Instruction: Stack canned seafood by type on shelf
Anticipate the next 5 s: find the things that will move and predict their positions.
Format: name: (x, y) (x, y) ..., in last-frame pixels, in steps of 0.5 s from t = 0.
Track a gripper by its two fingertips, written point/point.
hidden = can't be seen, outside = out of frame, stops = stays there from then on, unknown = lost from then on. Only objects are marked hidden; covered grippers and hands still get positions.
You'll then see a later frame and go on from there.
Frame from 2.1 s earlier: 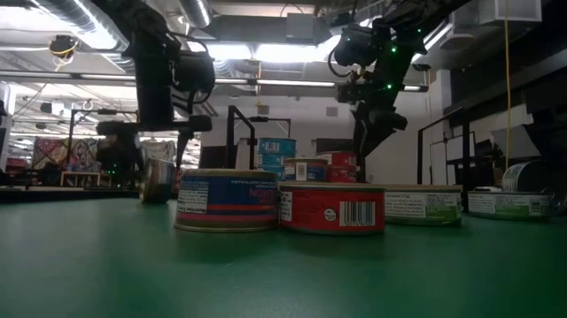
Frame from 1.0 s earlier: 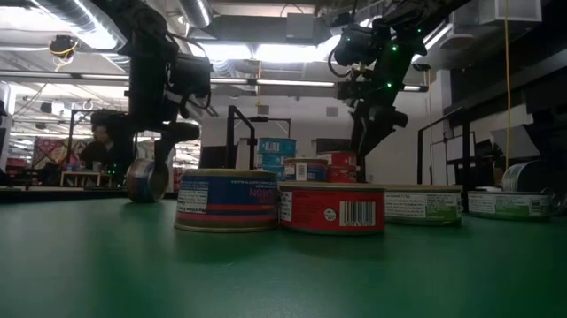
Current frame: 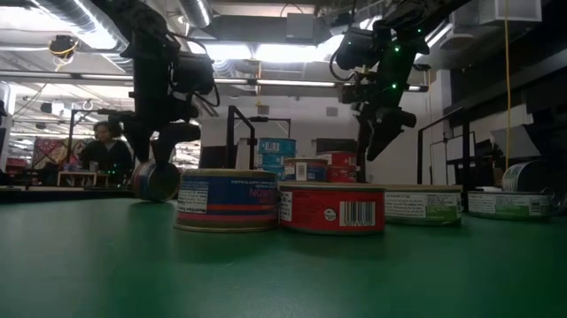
blue and pink salmon can: (156, 181) (168, 181) (176, 181) (183, 181) (186, 181) (185, 181) (195, 165) (213, 92) (277, 69) (303, 103) (299, 134)
robot's left gripper: (149, 167)/(163, 172) (154, 173)/(166, 176) (167, 172)/(178, 174) (173, 170)/(183, 173) (187, 166)/(197, 169) (182, 182)/(191, 185) (192, 163)/(200, 165) (203, 94)/(209, 93) (280, 41)/(285, 41) (302, 111)/(305, 127) (296, 126)/(299, 141)
robot's right gripper: (371, 157)/(363, 151) (372, 158)/(364, 151) (372, 158)/(364, 151) (372, 158)/(364, 151) (372, 158)/(364, 151) (373, 158)/(364, 151) (378, 158)/(369, 152) (392, 137)/(382, 133) (403, 95)/(393, 102) (391, 74)/(376, 90) (360, 93)/(349, 106)

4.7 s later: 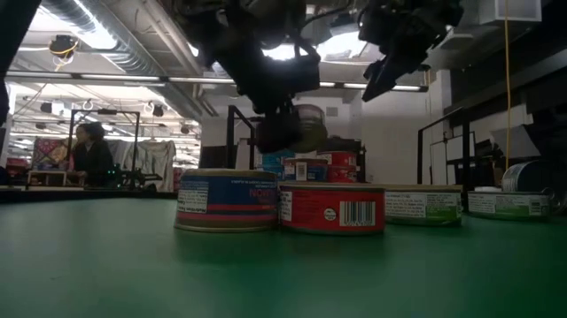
blue and pink salmon can: (301, 129) (297, 137) (299, 140) (303, 144) stops
robot's left gripper: (300, 124)/(303, 140) (298, 131)/(301, 146) (301, 135)/(305, 150) (306, 137)/(312, 153) (310, 132)/(318, 147) (315, 86)/(328, 88) (330, 67)/(340, 56) (335, 80)/(340, 67) (336, 85)/(331, 65) (327, 156)/(301, 166) (305, 190)/(291, 207)
robot's right gripper: (379, 83)/(366, 98) (350, 93)/(340, 105) (345, 93)/(336, 104) (346, 93)/(337, 104) (346, 93)/(337, 104) (360, 100)/(349, 112) (379, 87)/(356, 101) (430, 88)/(395, 98) (450, 108)/(405, 118) (418, 102)/(381, 110) (415, 99)/(378, 107)

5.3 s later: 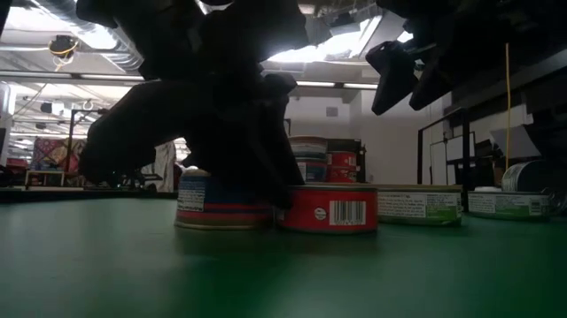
red seafood can: (326, 208) (307, 207) (317, 200) (324, 194) (327, 190) (336, 185) (347, 181) (350, 180) (349, 173) (350, 154) (366, 119)
blue and pink salmon can: (224, 200) (209, 199) stops
green and white seafood can: (417, 205) (417, 205) (417, 205) (417, 205) (417, 205) (419, 205) (424, 206) (433, 207) (438, 208) stops
robot's left gripper: (297, 195)/(285, 208) (296, 197)/(296, 197) (324, 184)/(324, 184) (337, 170)/(337, 170) (339, 170)/(339, 170) (352, 157)/(352, 157) (363, 145)/(363, 145) (368, 142)/(368, 142) (364, 139)/(370, 137) (324, 85)/(329, 79) (286, 67)/(288, 62)
robot's right gripper: (415, 99)/(378, 107) (414, 85)/(374, 98) (400, 93)/(366, 99) (389, 115)/(362, 111) (382, 135)/(359, 121) (386, 141)/(364, 122) (386, 183)/(364, 156) (378, 177)/(364, 158) (377, 176)/(365, 161) (368, 148)/(357, 136) (393, 108)/(381, 98)

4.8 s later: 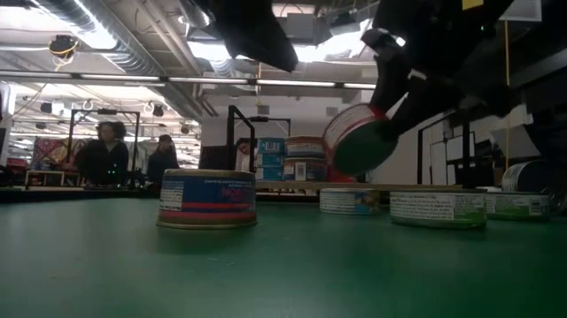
red seafood can: (359, 140) (377, 89) (356, 102) (339, 128) (339, 132) (339, 136) (340, 140) (340, 142) stops
robot's left gripper: (295, 69)/(297, 63) (285, 68)/(287, 64) (285, 69)/(287, 65) (285, 69)/(286, 66) (285, 69)/(287, 66) (285, 70)/(286, 66) (285, 70)/(286, 66) (285, 70)/(286, 66) (285, 70)/(286, 66) (285, 70)/(286, 66) (309, 54)/(311, 49)
robot's right gripper: (383, 131)/(370, 120) (394, 85)/(387, 74) (365, 100)/(363, 91) (348, 125)/(347, 117) (344, 135)/(343, 127) (347, 140)/(345, 131) (346, 140)/(345, 132) (348, 144)/(346, 128) (359, 151)/(354, 135) (367, 141)/(363, 126) (391, 102)/(388, 91)

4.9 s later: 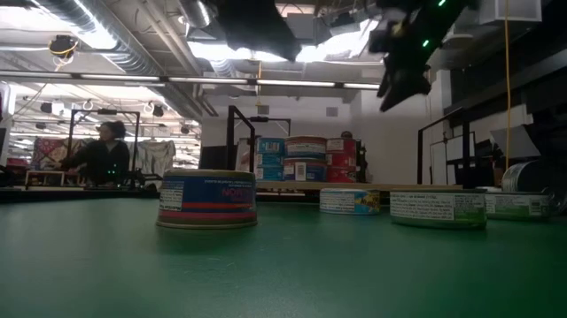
green and white seafood can: (438, 208) (438, 208) (438, 208) (438, 208) (438, 208) (430, 208) (424, 208) (424, 207) (412, 202) (396, 196) (386, 191)
robot's left gripper: (298, 58)/(301, 54) (350, 77)/(353, 76) (351, 130)/(354, 132) (394, 136)/(396, 139) (397, 150)/(399, 154) (398, 148)/(400, 152) (398, 148)/(400, 152) (398, 148)/(400, 152) (398, 147)/(401, 152) (398, 144)/(401, 157) (382, 159)/(377, 183)
robot's right gripper: (385, 108)/(382, 95) (437, 92)/(420, 96) (445, 94)/(419, 98) (484, 133)/(449, 135) (533, 176)/(468, 165) (511, 218)/(454, 193) (478, 205)/(458, 195) (461, 195)/(461, 194) (454, 184)/(453, 184) (419, 176)/(419, 176) (389, 165)/(389, 165)

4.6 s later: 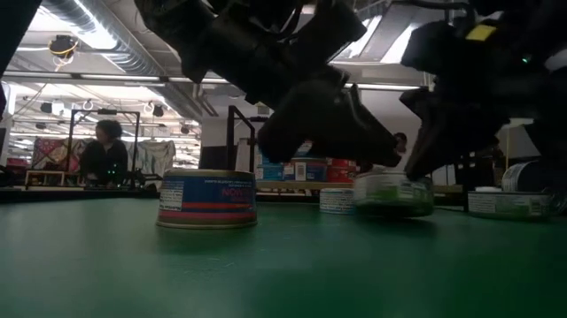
blue and pink salmon can: (207, 199) (203, 198) (199, 198) (195, 198) stops
green and white seafood can: (393, 194) (384, 191) (374, 187) (365, 184) (370, 181) (381, 167) (399, 122) (371, 130) (371, 132) (401, 128) (381, 154)
robot's left gripper: (396, 145)/(397, 161) (375, 162)/(370, 186) (369, 165)/(362, 192) (362, 169)/(354, 194) (361, 173)/(356, 189) (379, 150)/(378, 167) (392, 110)/(396, 124) (364, 126)/(369, 136) (366, 126)/(371, 136) (395, 121)/(400, 132) (369, 153)/(373, 164)
robot's right gripper: (409, 171)/(409, 171) (387, 164)/(387, 164) (379, 157)/(379, 157) (371, 148)/(371, 148) (376, 146)/(375, 148) (428, 130)/(415, 132) (450, 86)/(438, 88) (450, 70)/(439, 72) (444, 66)/(434, 69) stops

